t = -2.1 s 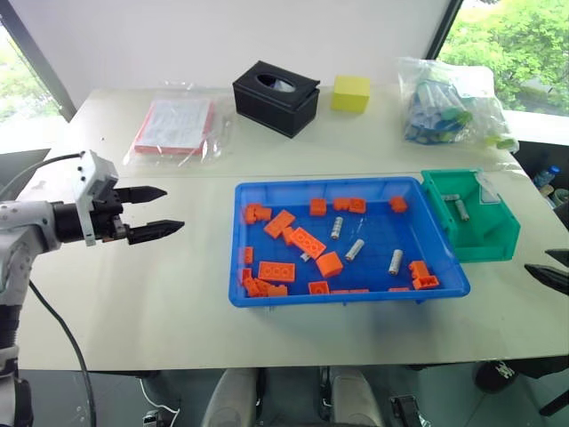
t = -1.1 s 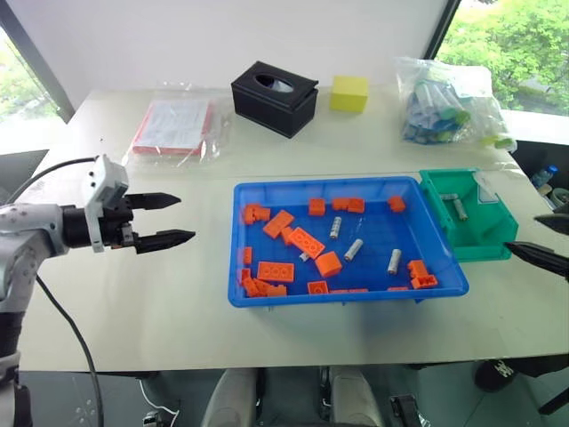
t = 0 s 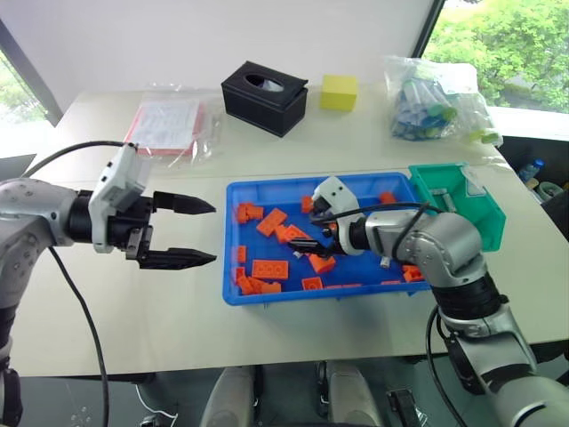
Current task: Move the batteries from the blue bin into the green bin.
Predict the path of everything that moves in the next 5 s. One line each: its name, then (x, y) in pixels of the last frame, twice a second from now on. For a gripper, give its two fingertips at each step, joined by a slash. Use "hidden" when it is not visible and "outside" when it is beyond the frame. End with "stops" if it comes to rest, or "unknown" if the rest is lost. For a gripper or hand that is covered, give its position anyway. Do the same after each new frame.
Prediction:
grey AA battery: (303, 249) (300, 248) (300, 248) (300, 248) (301, 248) (301, 249) (298, 223) (413, 183) (449, 230) hidden hidden
long orange toy brick: (300, 240) (293, 231) (282, 214) (274, 216) (272, 217) (274, 217) (275, 217) (280, 217) (276, 216) stops
square orange toy block: (322, 262) (319, 261) (318, 261) (318, 261) (320, 261) (333, 262) (336, 262) (340, 264) (338, 262) stops
left gripper: (216, 210)/(217, 257) (217, 208)/(219, 255) (220, 203)/(222, 250) (220, 202)/(224, 248) (220, 200)/(225, 247) (220, 199)/(225, 246) (227, 200)/(230, 246) (233, 205)/(235, 252) (239, 198)/(240, 246) stops
right gripper: (309, 222)/(286, 243) (295, 221)/(279, 239) (285, 205)/(270, 219) (283, 200)/(267, 224) (292, 221)/(294, 254) (291, 238)/(294, 258) (291, 219)/(288, 228) (415, 159)/(402, 170) (465, 165)/(435, 185) (396, 172)/(373, 187) (339, 205)/(326, 212)

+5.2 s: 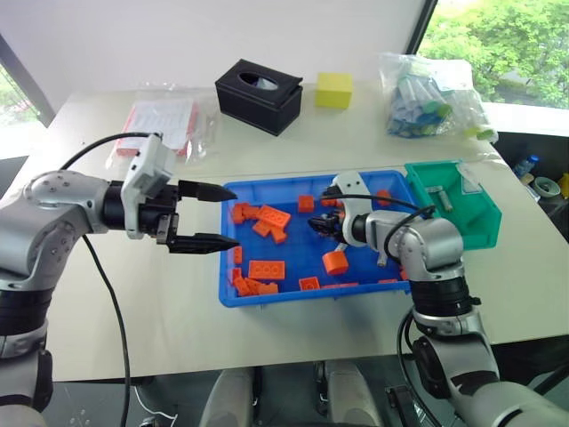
grey AA battery: (325, 224) (371, 215) (430, 199) (445, 203) hidden hidden (450, 205) (451, 205) (453, 206) stops
grey AA battery: (343, 243) (343, 243) (343, 243) (344, 243) (344, 243) (344, 243) (361, 203) (428, 184) (463, 212) (462, 226) (464, 226)
left gripper: (237, 197)/(240, 244) (241, 193)/(243, 240) (245, 189)/(246, 235) (245, 185)/(245, 231) (244, 193)/(244, 241) (243, 196)/(243, 245) (246, 191)/(247, 240) (253, 186)/(253, 235) stops
right gripper: (317, 218)/(308, 222) (368, 204)/(358, 208) (430, 188)/(418, 192) (398, 172)/(381, 198) (345, 200)/(351, 234) (336, 235)/(347, 255) (354, 200)/(357, 209) (427, 177)/(419, 184) (457, 165)/(430, 181) (434, 173)/(403, 192) (405, 206)/(386, 217)

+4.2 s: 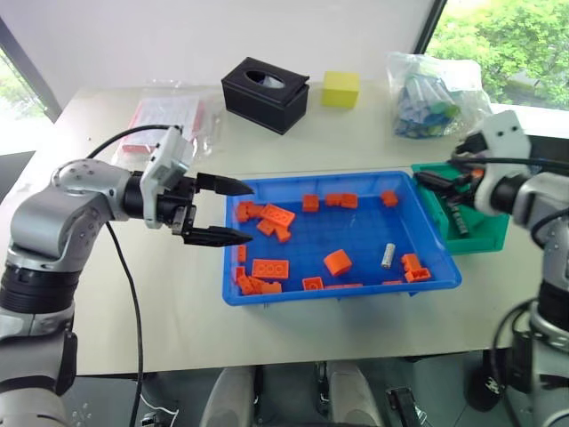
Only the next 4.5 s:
grey AA battery: (389, 255) (383, 259) (378, 263) (368, 270) (360, 275) (365, 273) (365, 270) (368, 252) (462, 175) (456, 230)
left gripper: (254, 192)/(253, 238) (255, 191)/(254, 237) (255, 189)/(255, 236) (257, 186)/(257, 233) (260, 185)/(260, 232) (262, 187)/(264, 235) (259, 186)/(262, 234) (258, 185)/(260, 234) (265, 182)/(264, 231) (264, 188)/(266, 233)
right gripper: (451, 153)/(413, 176) (422, 186)/(396, 202) (394, 219)/(379, 227) (378, 238)/(369, 242) (369, 252)/(360, 260) (365, 264)/(356, 276) (361, 259)/(349, 277) (364, 246)/(357, 253) (458, 165)/(450, 171) (488, 165)/(458, 179)

